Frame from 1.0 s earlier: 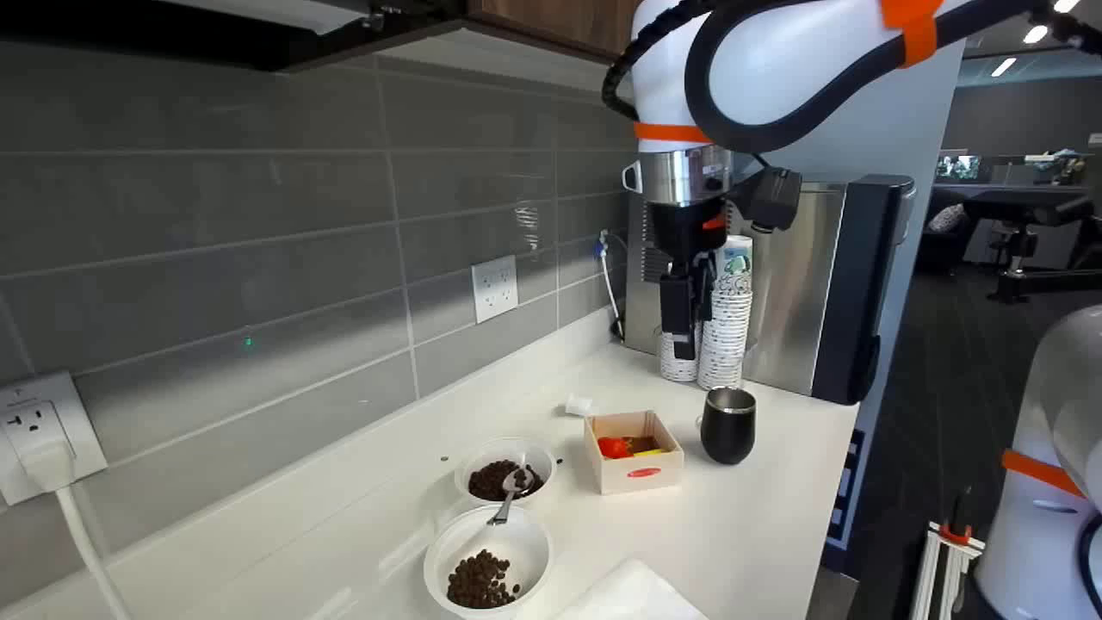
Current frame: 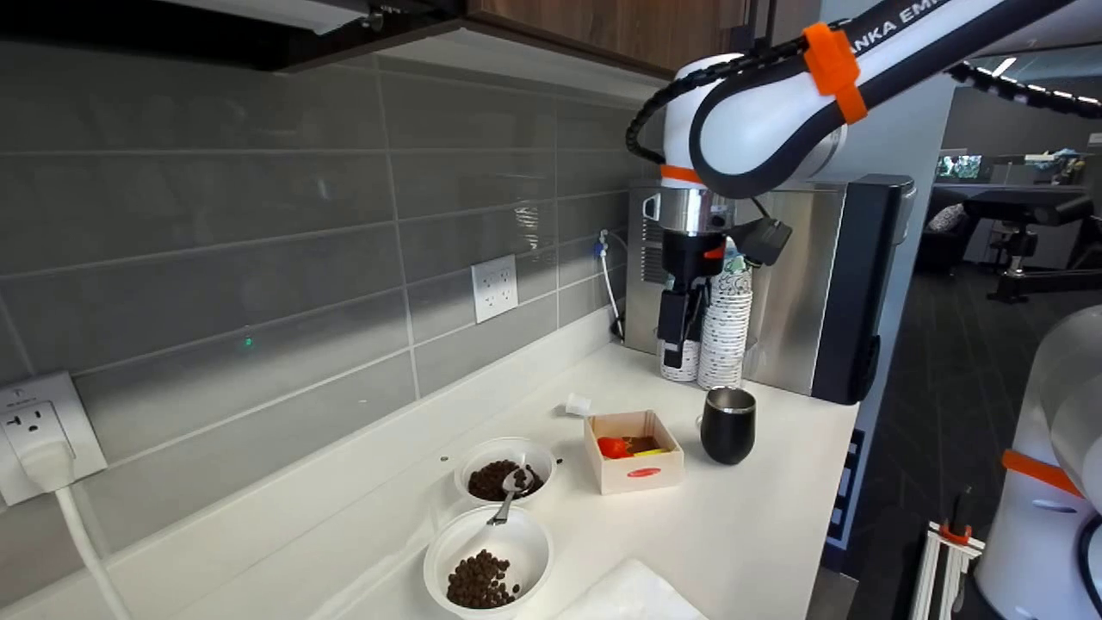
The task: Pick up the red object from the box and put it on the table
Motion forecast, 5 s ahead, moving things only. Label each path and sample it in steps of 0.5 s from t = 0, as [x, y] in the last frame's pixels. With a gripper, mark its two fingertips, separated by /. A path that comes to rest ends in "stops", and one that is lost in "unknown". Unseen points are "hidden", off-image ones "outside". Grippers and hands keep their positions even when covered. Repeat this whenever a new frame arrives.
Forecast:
red toy pepper: [615, 451] [615, 451] [615, 451] [615, 451] [615, 451] [615, 451] [615, 451] [616, 448] [622, 427] [647, 415] [689, 417]
gripper: [693, 341]/[675, 366] [674, 362]/[659, 382] [657, 401]/[645, 422] [642, 415]/[630, 439] [638, 426]/[627, 449] [634, 432]/[622, 456] [623, 443]/[614, 460] [619, 445]/[615, 453] [629, 421]/[625, 429] [655, 412]/[651, 420] [708, 418]/[706, 427]

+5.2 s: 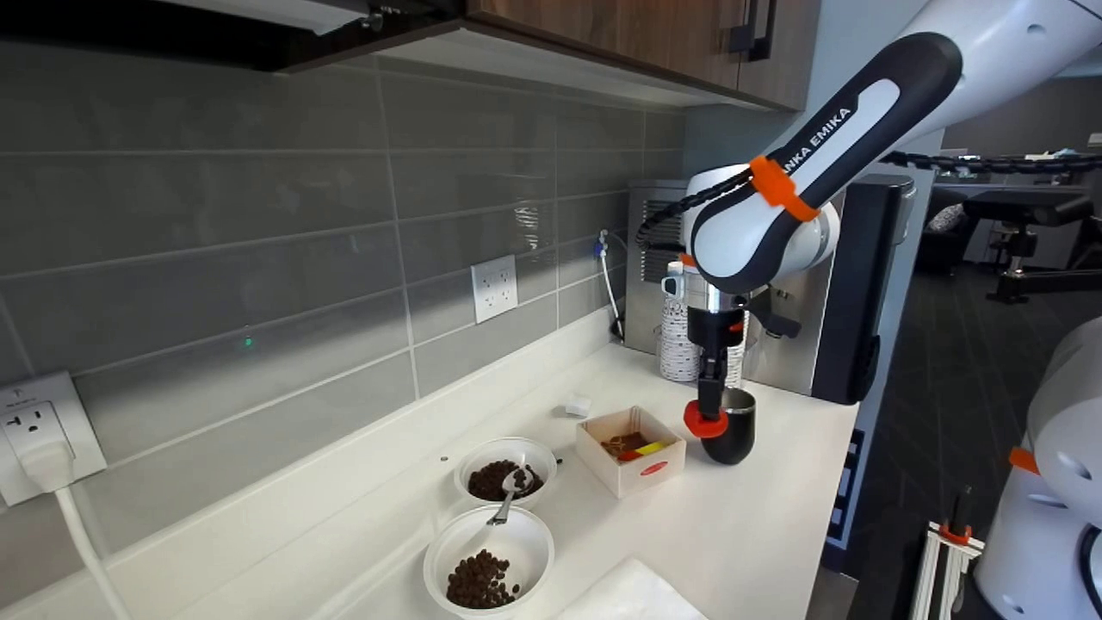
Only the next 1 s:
red toy pepper: [706, 419] [724, 439] [744, 496]
gripper: [714, 415]/[712, 425] [735, 432]/[734, 442] [756, 453]/[752, 466]

